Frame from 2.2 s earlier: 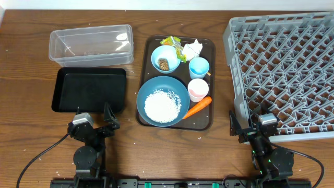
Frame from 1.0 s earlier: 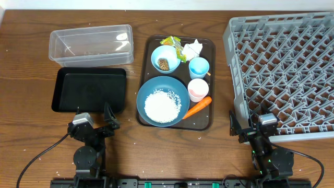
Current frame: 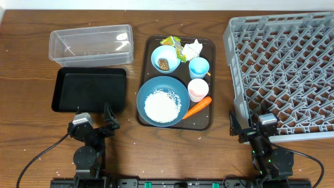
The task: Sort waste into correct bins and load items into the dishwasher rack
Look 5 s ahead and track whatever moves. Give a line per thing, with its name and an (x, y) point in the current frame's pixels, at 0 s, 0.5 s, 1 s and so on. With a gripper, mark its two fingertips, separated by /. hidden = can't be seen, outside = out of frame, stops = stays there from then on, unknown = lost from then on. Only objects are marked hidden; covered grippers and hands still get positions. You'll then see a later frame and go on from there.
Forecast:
pink cup: (198, 90) (198, 90) (198, 90) (198, 90) (198, 90) (198, 90) (198, 90) (198, 90) (198, 87) (195, 74) (190, 55)
robot's left gripper: (81, 111)/(107, 104) (81, 111)/(107, 104) (87, 109)/(112, 104) (84, 93)/(114, 93) (92, 70)/(122, 71) (138, 55)/(164, 62) (169, 70)/(191, 77) (182, 83)/(193, 87) (188, 85)/(190, 86) (191, 81)/(191, 81) (179, 53)/(180, 53)
robot's right gripper: (232, 111)/(259, 104) (233, 110)/(261, 104) (246, 101)/(278, 98) (262, 93)/(301, 90) (240, 55)/(274, 44) (223, 29)/(250, 23) (239, 32)/(266, 30) (243, 37)/(269, 36) (243, 37)/(268, 37) (242, 39)/(265, 38) (218, 41)/(230, 34)

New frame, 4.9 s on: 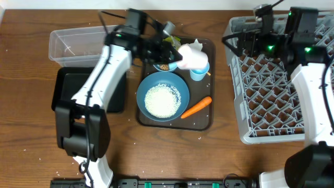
pink cup: (192, 57) (186, 48) (184, 48) (185, 49) (194, 44) (241, 48) (276, 80) (274, 106) (268, 114) (265, 118) (260, 121)
robot's left gripper: (181, 56)/(181, 56) (178, 47)/(178, 47) (177, 46)/(177, 46) (178, 47)/(178, 47) (178, 47)/(179, 47) (168, 55)/(171, 54) (146, 65)/(150, 64) (144, 67)/(148, 66) (144, 67)/(148, 66) (144, 67)/(148, 67) (150, 66)/(155, 65)
robot's right gripper: (221, 40)/(235, 35) (199, 52)/(204, 39) (188, 53)/(190, 45) (180, 58)/(183, 48) (188, 51)/(190, 44) (240, 49)/(248, 51) (273, 81)/(288, 85) (267, 106)/(281, 110) (260, 113)/(274, 116) (255, 111)/(283, 119) (253, 85)/(279, 93)

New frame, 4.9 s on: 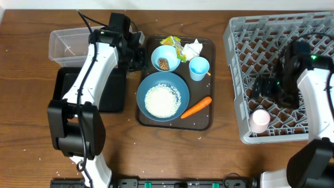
light blue cup: (199, 68) (199, 68) hidden hidden hidden hidden (175, 44) (177, 45) stops
robot's left gripper: (145, 67)/(149, 66) (185, 60)/(192, 64) (194, 65)/(207, 76) (202, 73)/(212, 86) (202, 81)/(202, 81) (197, 61)/(197, 62) (178, 46)/(178, 46) (180, 48)/(180, 49) stops
robot's right gripper: (252, 95)/(278, 103) (255, 68)/(282, 75) (255, 70)/(282, 76) (255, 68)/(282, 75) (255, 67)/(282, 73) (247, 56)/(271, 58) (213, 52)/(223, 39) (191, 57)/(197, 40) (184, 56)/(186, 46) (183, 53)/(185, 41) (183, 51)/(185, 41)

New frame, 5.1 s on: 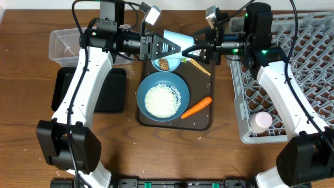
light blue cup: (178, 45) (198, 39) (236, 53) (264, 84) (262, 94) (256, 96) stops
robot's left gripper: (180, 48)/(180, 49) (180, 47)/(180, 50) (177, 48)/(180, 50) (155, 56)/(163, 57) (152, 57)/(160, 58) (152, 57)/(160, 59) (148, 60)/(159, 62) (146, 70)/(160, 74) (169, 78)/(182, 85) (179, 88)/(194, 94) (182, 93)/(188, 95)
robot's right gripper: (183, 51)/(185, 42) (205, 44)/(206, 36) (242, 53)/(248, 54) (268, 86)/(281, 89) (262, 87)/(277, 90) (255, 69)/(276, 73) (231, 59)/(251, 59) (212, 49)/(231, 46) (218, 45)/(238, 43) (247, 43)/(270, 46) (249, 43)/(272, 46)

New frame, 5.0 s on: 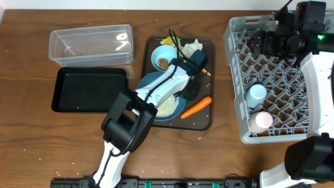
large dark blue bowl: (161, 96) (159, 83) (156, 81) (116, 74) (97, 75) (97, 76) (93, 75) (90, 70) (95, 69) (112, 71) (147, 76)
white rice: (161, 101) (158, 86) (156, 86) (113, 81) (92, 86) (93, 92) (94, 97) (94, 96) stops
small light blue bowl: (165, 59) (161, 45) stops
brown food scrap: (163, 64) (164, 47) (163, 47) (163, 48) (163, 48) (163, 48) (163, 48) (163, 48) (163, 48) (163, 48) hidden
yellow-green snack wrapper: (175, 46) (181, 44) (181, 50) (181, 53) stops
wooden chopsticks: (197, 65) (207, 53) stops
robot's left gripper: (182, 93)/(188, 95) (182, 94)/(183, 94) (179, 93)/(179, 93) (139, 67)/(140, 67) (113, 65)/(114, 64) (104, 70)/(104, 70) (96, 67)/(96, 67) (86, 62)/(86, 62) (86, 62)/(86, 62) (124, 65)/(124, 65) (174, 85)/(174, 85)

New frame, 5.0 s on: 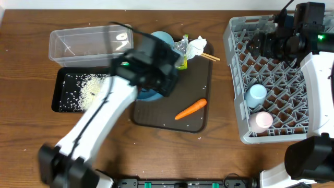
large dark blue bowl: (147, 76) (150, 86) (139, 74) (128, 64) (107, 59) (97, 60) (87, 61) (92, 61) (141, 61) (149, 74) (160, 86)
robot's left gripper: (174, 85)/(174, 85) (174, 92)/(175, 92) (164, 79)/(164, 79) (162, 72)/(163, 72) (95, 43)/(95, 42) (63, 44)/(63, 44) (81, 49)/(81, 48) (89, 44)/(89, 43) (148, 52)/(148, 52) (176, 80)/(177, 80) (182, 93)/(187, 96)

